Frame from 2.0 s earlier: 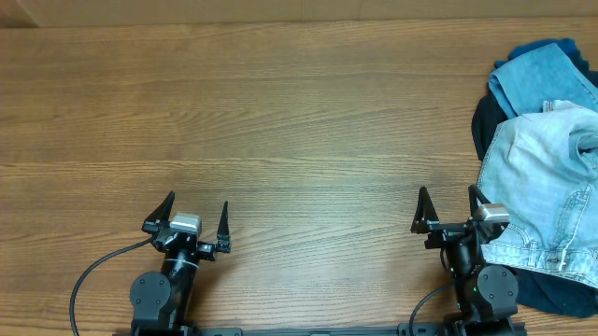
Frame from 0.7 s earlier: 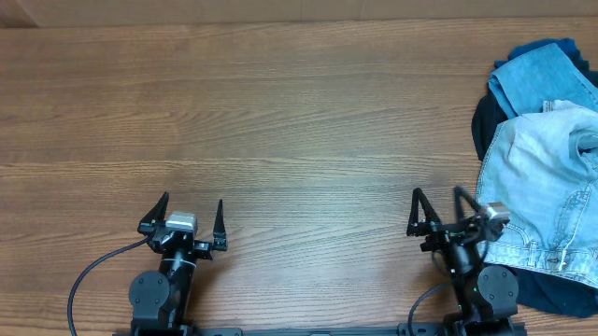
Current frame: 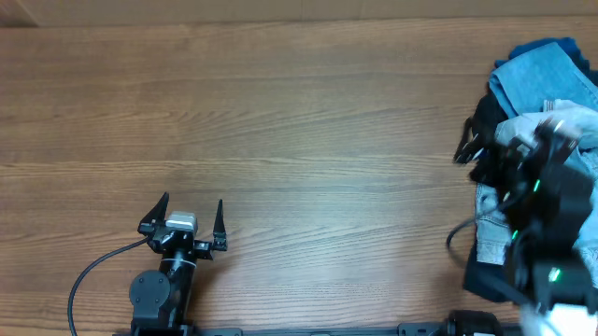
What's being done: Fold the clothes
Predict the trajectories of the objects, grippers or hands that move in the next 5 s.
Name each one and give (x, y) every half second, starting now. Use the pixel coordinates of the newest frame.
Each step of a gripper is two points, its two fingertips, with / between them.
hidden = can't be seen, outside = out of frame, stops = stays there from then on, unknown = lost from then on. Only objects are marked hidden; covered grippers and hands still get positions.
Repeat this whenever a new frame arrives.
light blue denim shorts: (545, 191) (545, 191) (545, 191) (530, 187) (522, 182) (520, 179) (520, 177) (519, 155) (485, 130) (320, 106) (340, 110)
medium blue ripped jeans: (566, 155) (566, 155) (566, 155) (557, 151) (549, 147) stops
dark navy garment: (533, 217) (533, 217) (533, 217) (525, 214) (520, 211) stops
robot's right gripper: (470, 120)/(513, 141) (576, 109)/outside (522, 121)/(557, 146) (471, 103)/(506, 121) (467, 99)/(494, 116) (480, 101)/(504, 115) (502, 103)/(502, 103) (533, 70)/(533, 70) (524, 30)/(524, 31) (312, 44)/(312, 44) (390, 10)/(391, 10)

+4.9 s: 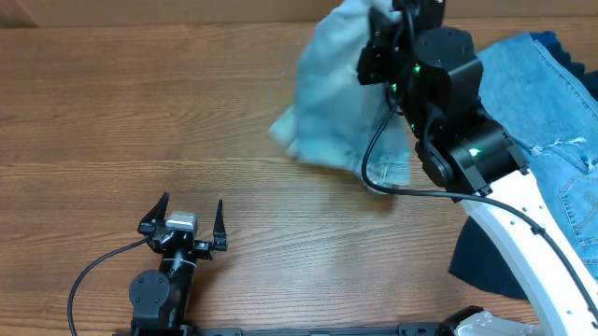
light blue denim shorts: (346, 103) (317, 140) (303, 160) (301, 163) (301, 163) (321, 165) (342, 168) (346, 168) (346, 168) (344, 161) (352, 149)
robot's right gripper: (374, 16)/(374, 16) (261, 54)/(311, 42) (388, 74)/(440, 78) (391, 143)/(392, 143) (393, 148)/(394, 148) (448, 167)/(448, 167) (477, 154)/(477, 154) (353, 110)/(374, 114) (335, 112)/(355, 116) (375, 55)/(375, 55) (409, 8)/(457, 7)

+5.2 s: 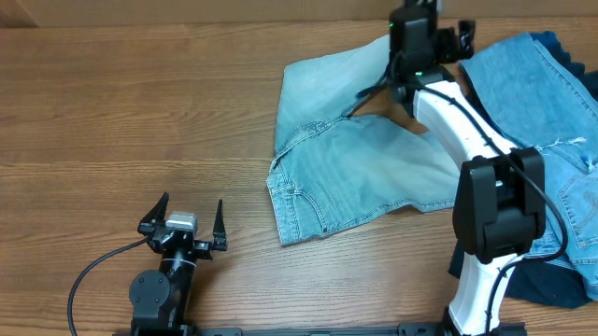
light blue denim shorts: (355, 144) (355, 144) (355, 144) (355, 144) (355, 144) (355, 144) (355, 144) (352, 143) (326, 135) (289, 123) (288, 124)
robot's left gripper: (169, 194)/(220, 200) (169, 194)/(220, 200) (169, 194)/(220, 200) (208, 190)/(250, 212) (219, 97)/(259, 111) (255, 121)/(282, 124) (268, 134)/(297, 132) (289, 125)/(306, 122) (258, 104)/(258, 104) (196, 75)/(240, 79) (220, 139)/(234, 139)
robot's right gripper: (426, 36)/(470, 33) (318, 122)/(359, 115) (344, 138)/(389, 131) (401, 177)/(452, 174) (409, 181)/(461, 180) (409, 177)/(461, 175) (409, 173)/(460, 171) (409, 171)/(460, 169) (408, 166)/(460, 164) (408, 162)/(460, 160) (396, 132)/(396, 132)

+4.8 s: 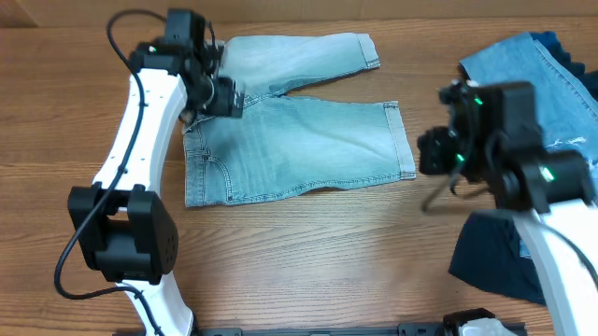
light blue denim shorts: (288, 124) (288, 124) (288, 127) (288, 130) (287, 132) (287, 134) (287, 141) (294, 149) (297, 154) (299, 159) (300, 161)
robot's left gripper: (200, 107)/(241, 109) (225, 150)/(225, 150) (228, 169)/(228, 169) (225, 195)/(225, 195) (226, 195)/(226, 195) (226, 195)/(226, 195) (223, 203)/(224, 203) (219, 227)/(219, 227) (224, 178)/(224, 178) (223, 151)/(223, 151) (223, 154)/(223, 154)
robot's right gripper: (417, 142)/(417, 142) (389, 120)/(389, 120) (391, 142)/(391, 142) (397, 181)/(397, 181) (399, 108)/(399, 108) (393, 129)/(393, 129) (403, 157)/(403, 157) (410, 187)/(410, 187) (421, 118)/(421, 118) (379, 50)/(379, 50) (383, 86)/(383, 86)

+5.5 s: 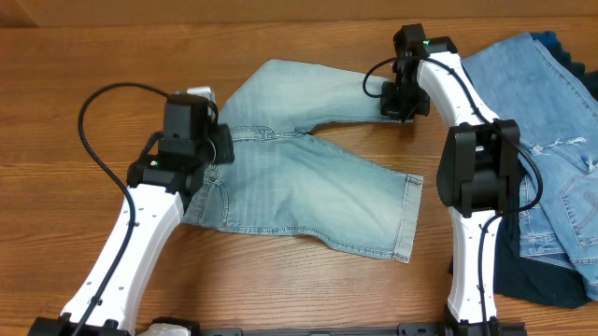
light blue denim shorts: (301, 163) (301, 163) (301, 163) (301, 163) (301, 163) (301, 163) (303, 164) (315, 167) (317, 169) stops
robot's left gripper: (215, 135)/(215, 135) (188, 127)/(216, 114) (216, 112)/(236, 100) (252, 74)/(264, 69) (255, 55)/(255, 54) (210, 103)/(238, 94) (214, 122)/(241, 116) (278, 92)/(287, 94) (297, 63)/(295, 74) (271, 61)/(279, 50) (235, 86)/(275, 91)
robot's right gripper: (395, 120)/(395, 120) (395, 120)/(395, 120) (395, 120)/(395, 120) (395, 120)/(395, 120) (395, 120)/(395, 120) (395, 120)/(395, 120) (395, 120)/(395, 120) (395, 120)/(395, 120) (395, 120)/(395, 120) (402, 130)/(402, 130) (409, 130)/(409, 130)

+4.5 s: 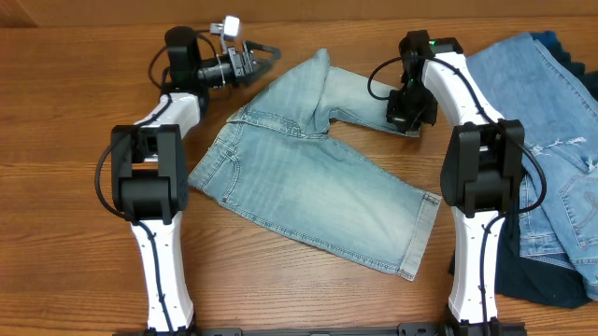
light blue denim shorts: (320, 172) (320, 172) (320, 172) (310, 172) (295, 173) (280, 174) (274, 174) (277, 174) (293, 172) (301, 172) (301, 173)
robot's left gripper: (271, 61)/(279, 50) (235, 86)/(275, 91) (227, 121)/(266, 137) (231, 111)/(265, 123) (251, 124)/(260, 126) (193, 153)/(195, 153) (173, 83)/(217, 85) (208, 108)/(239, 106) (258, 91)/(258, 91) (304, 120)/(310, 128) (297, 69)/(328, 99)
robot's right gripper: (402, 130)/(402, 130) (409, 130)/(409, 130) (426, 83)/(426, 83) (425, 83)/(425, 83) (425, 83)/(425, 83) (425, 82)/(425, 82) (424, 81)/(424, 81) (423, 81)/(423, 81) (421, 76)/(421, 76) (513, 14)/(513, 14) (512, 11)/(512, 11)

